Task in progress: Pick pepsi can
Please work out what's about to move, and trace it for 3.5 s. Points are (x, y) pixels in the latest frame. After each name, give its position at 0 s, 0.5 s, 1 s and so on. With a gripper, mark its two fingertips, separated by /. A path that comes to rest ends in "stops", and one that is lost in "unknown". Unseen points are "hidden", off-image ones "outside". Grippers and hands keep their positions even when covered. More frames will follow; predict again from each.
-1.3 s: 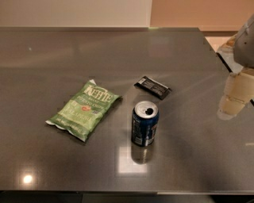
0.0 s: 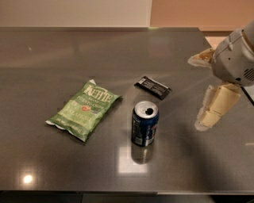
blue Pepsi can: (145, 123) (145, 123) (145, 123) (145, 123) (145, 123) (144, 122) (144, 121) (149, 111)
robot gripper: (189, 61)/(200, 128) (172, 68)/(182, 132) (159, 75)/(170, 139) (151, 82)/(164, 146) (145, 89)/(157, 144) (141, 95)/(149, 136) (136, 102)/(142, 129) (140, 90)/(146, 119)

